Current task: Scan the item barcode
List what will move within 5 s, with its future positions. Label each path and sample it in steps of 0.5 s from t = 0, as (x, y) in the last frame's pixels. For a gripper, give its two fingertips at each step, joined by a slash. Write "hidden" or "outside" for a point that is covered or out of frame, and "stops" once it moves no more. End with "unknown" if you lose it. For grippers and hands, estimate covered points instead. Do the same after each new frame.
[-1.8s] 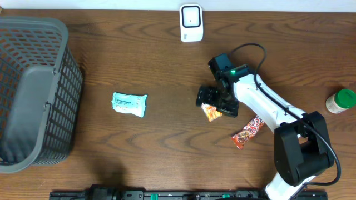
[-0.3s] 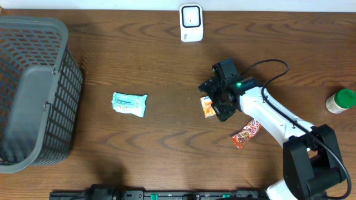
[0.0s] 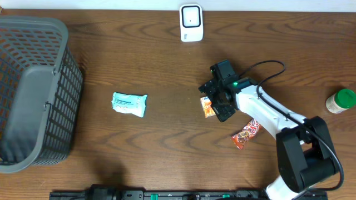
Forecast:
robot's right gripper: (203, 92)/(217, 113) (202, 92)/(215, 114) (202, 96)/(213, 109) (200, 101)/(217, 109) (200, 110)/(224, 110) (204, 108)/(229, 108) (197, 91)/(224, 95) (201, 101)/(226, 104) (201, 101)/(226, 103) (196, 99)/(220, 99) (197, 105)/(221, 101)

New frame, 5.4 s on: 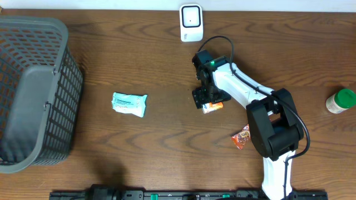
small orange and white packet: (212, 106) (210, 106) (210, 108) (206, 110) (203, 118) (193, 107) (184, 58) hidden hidden hidden (186, 51)
robot's right gripper: (200, 105)/(219, 100) (200, 105)/(216, 101) (202, 102)/(218, 99) (194, 113)/(212, 111) (192, 118)/(209, 118) (184, 107)/(199, 107) (174, 56)/(186, 57) outside outside (183, 13)/(198, 15) outside

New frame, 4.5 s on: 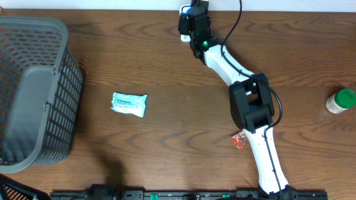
small orange and white packet: hidden (186, 51) (186, 54) (185, 57) hidden hidden hidden (352, 82) (355, 126) (340, 138) (338, 139)
robot's right gripper: (183, 13)/(198, 15) outside (195, 16)/(222, 15) (171, 62)/(194, 67) (176, 58)/(198, 66) (185, 57)/(194, 59) (229, 57)/(241, 59) (350, 73)/outside outside (351, 110)/outside (336, 62)/(353, 89)

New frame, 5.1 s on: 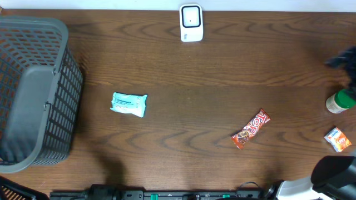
red candy bar: (251, 128) (251, 128) (253, 128) (234, 115) (202, 101) (187, 110) (187, 110) (187, 110) (184, 108) stops
robot's right gripper: (322, 62)/(341, 87) (259, 97)/(280, 111) (255, 122)/(270, 135) (236, 103)/(236, 103) (199, 90)/(203, 88) (193, 100)/(198, 91) (187, 122)/(206, 120) (185, 124)/(202, 123) (190, 131)/(190, 131) (177, 125)/(188, 126) (187, 95)/(203, 97)

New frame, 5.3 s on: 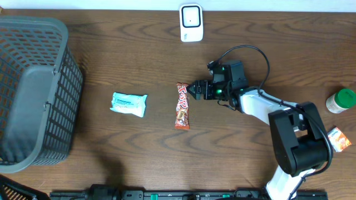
red candy bar: (182, 106) (182, 106) (183, 106) (184, 107) (203, 108) (234, 106) (213, 113) (197, 118) (196, 122) (196, 125) (195, 127)
robot's right gripper: (187, 88)/(205, 88) (180, 86)/(198, 83) (170, 93)/(188, 88) (175, 90)/(176, 89) (192, 92)/(192, 92) (242, 72)/(243, 72) (216, 84)/(217, 84) (186, 101)/(188, 100) (160, 120)/(169, 114) (166, 114)/(167, 113) (194, 66)/(199, 65)

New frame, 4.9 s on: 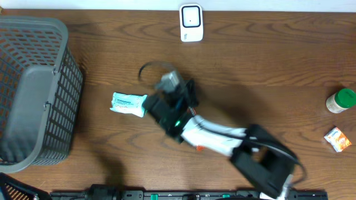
red candy bar: (195, 127) (195, 127) (195, 127) (195, 127) (195, 127) (195, 127) (194, 127) (193, 130) (189, 133) (188, 136) (187, 137)
robot's right gripper: (190, 75)/(193, 75) (205, 75)/(209, 74) (195, 104)/(195, 104) (187, 113)/(187, 113) (182, 114)/(182, 114) (189, 107)/(189, 107) (189, 111)/(189, 111) (195, 109)/(195, 109) (187, 124)/(187, 124) (186, 110)/(186, 110) (183, 122)/(183, 122)

